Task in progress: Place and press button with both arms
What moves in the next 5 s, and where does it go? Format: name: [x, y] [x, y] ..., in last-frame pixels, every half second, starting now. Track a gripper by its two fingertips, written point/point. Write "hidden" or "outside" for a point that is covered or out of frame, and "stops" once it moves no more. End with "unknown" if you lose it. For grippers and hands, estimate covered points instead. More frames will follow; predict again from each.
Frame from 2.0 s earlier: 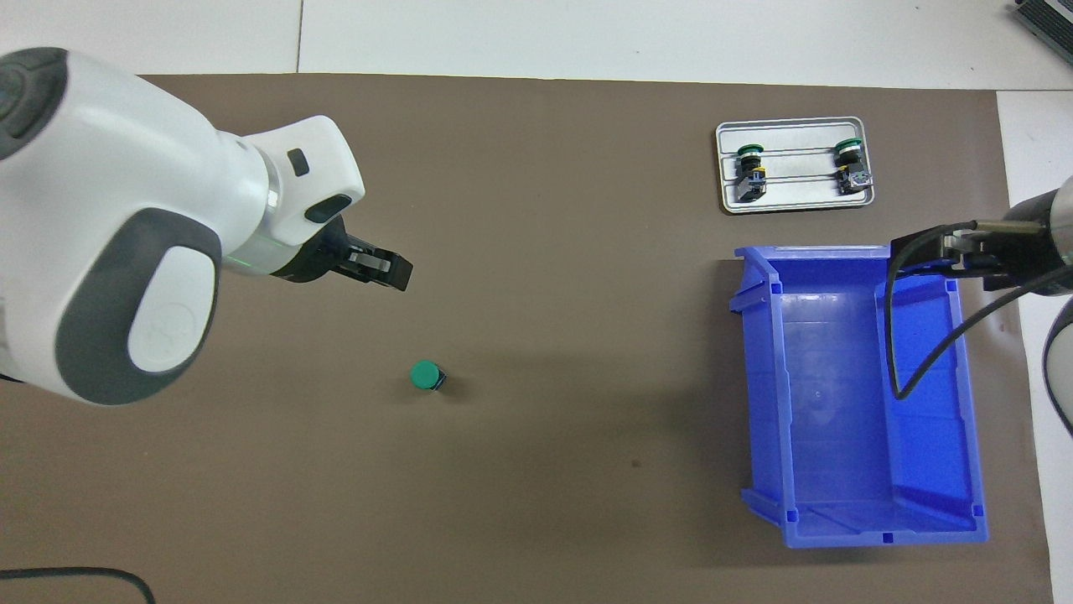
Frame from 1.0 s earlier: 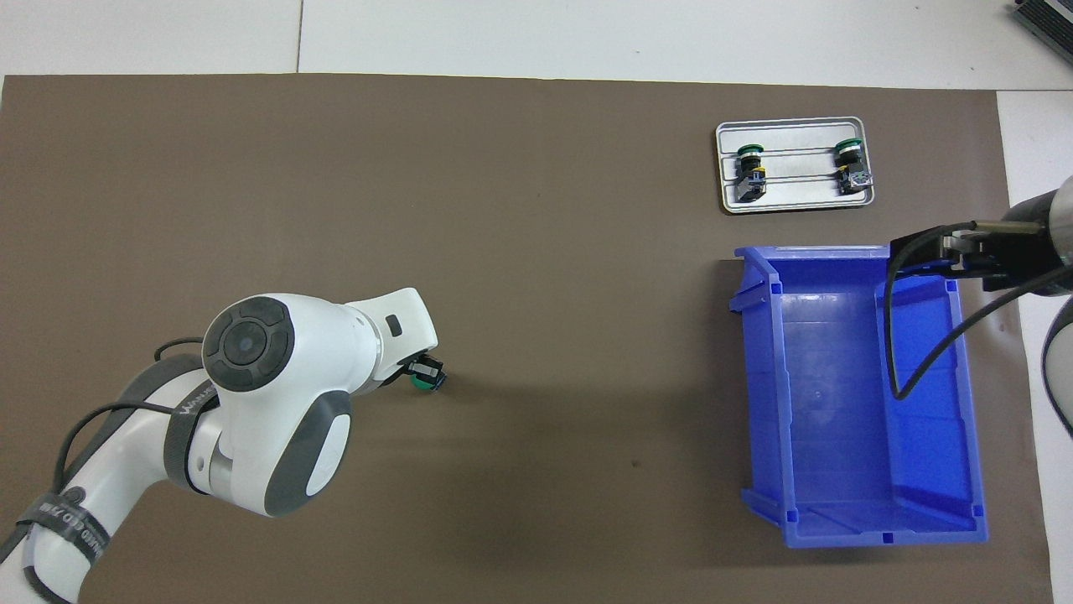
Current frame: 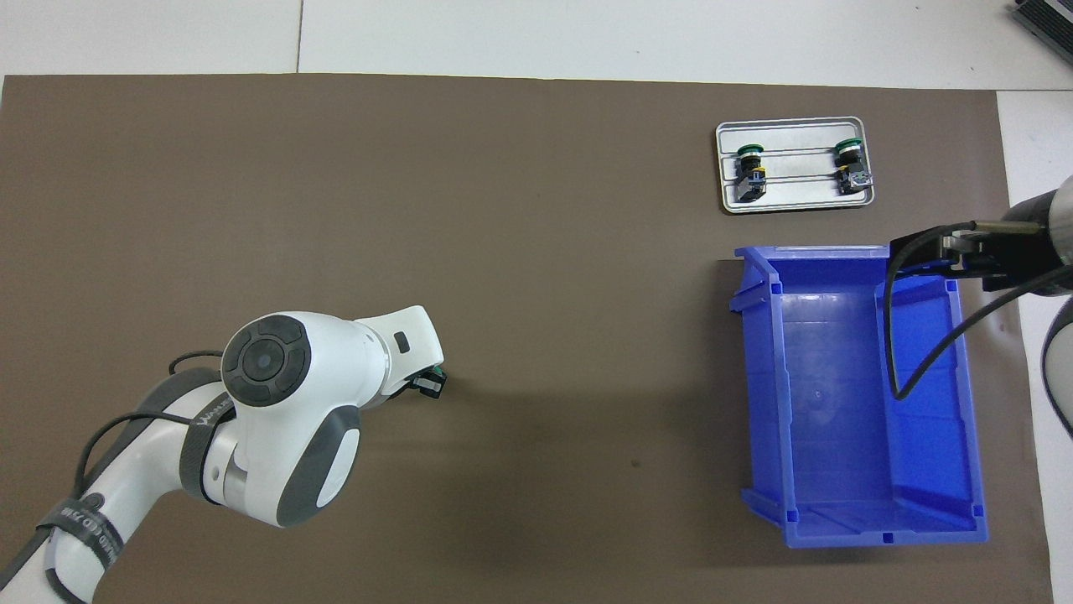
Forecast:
robot's left gripper: [420, 367]/[419, 367] [420, 373]/[419, 372] [422, 359]/[422, 359] [333, 309]/[329, 308] [231, 278]/[177, 267] [210, 272]/[125, 256] [205, 269]/[118, 260] [200, 268]/[113, 263] stops
robot's right gripper: [985, 279]/[893, 270] [985, 279]/[893, 270] [985, 279]/[893, 270] [972, 279]/[880, 271] [901, 283]/[811, 270] [725, 318]/[646, 296] [590, 352]/[523, 323] [507, 366]/[452, 333] [465, 377]/[416, 350] [453, 378]/[406, 353] [458, 384]/[414, 362]

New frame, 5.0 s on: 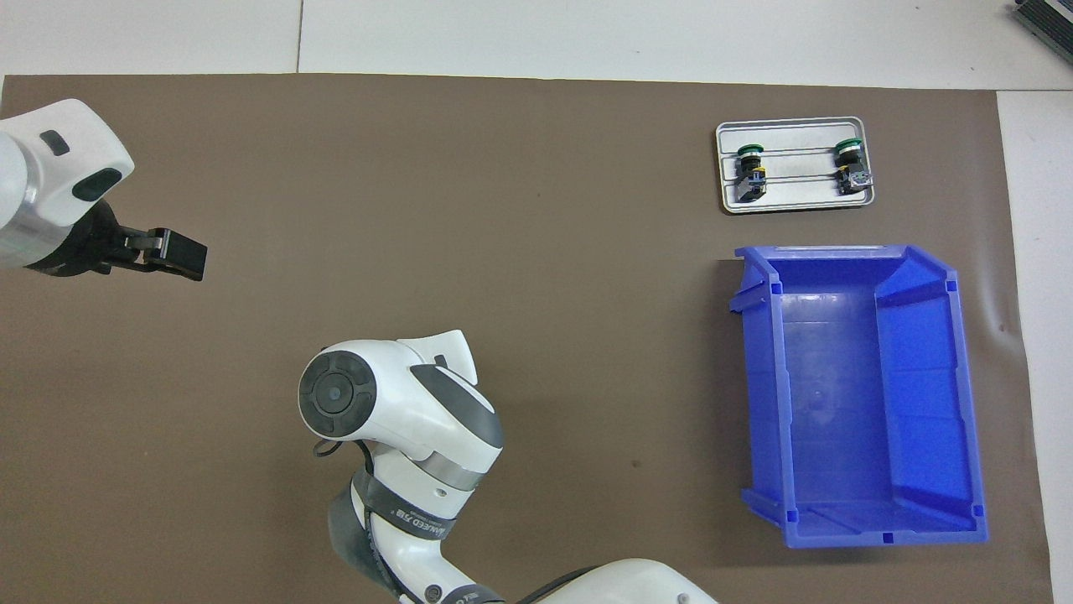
green push button: hidden hidden hidden hidden [728, 304] [823, 291] [846, 283] [825, 283] [813, 294] stops
robot's right gripper: [458, 384]/[414, 362] [444, 376]/[424, 366] [453, 349]/[431, 337] [567, 318]/[543, 306] [723, 302]/[695, 293] [843, 281]/[814, 279] [871, 272]/[846, 274] [839, 272]/[816, 276] [828, 284]/[806, 288] [851, 276]/[795, 283] [886, 269]/[822, 267]

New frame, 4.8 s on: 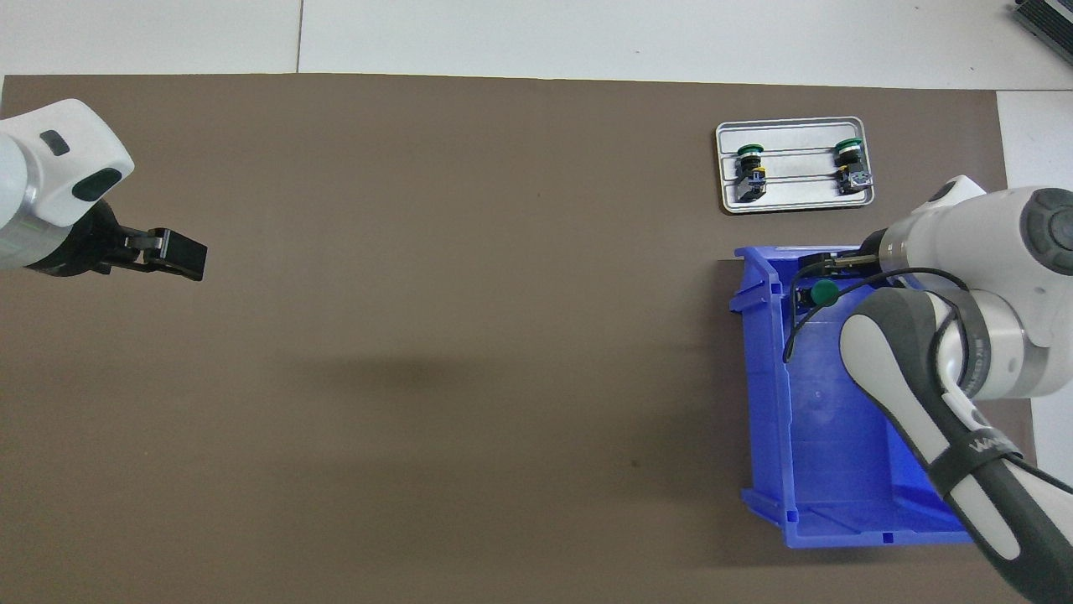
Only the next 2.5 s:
robot's right gripper: [870, 267]/[809, 268] [925, 269]/[852, 264] [1019, 249]/[928, 240] [1026, 265]/[932, 256] [1014, 271]/[921, 263] [1013, 272]/[920, 264]

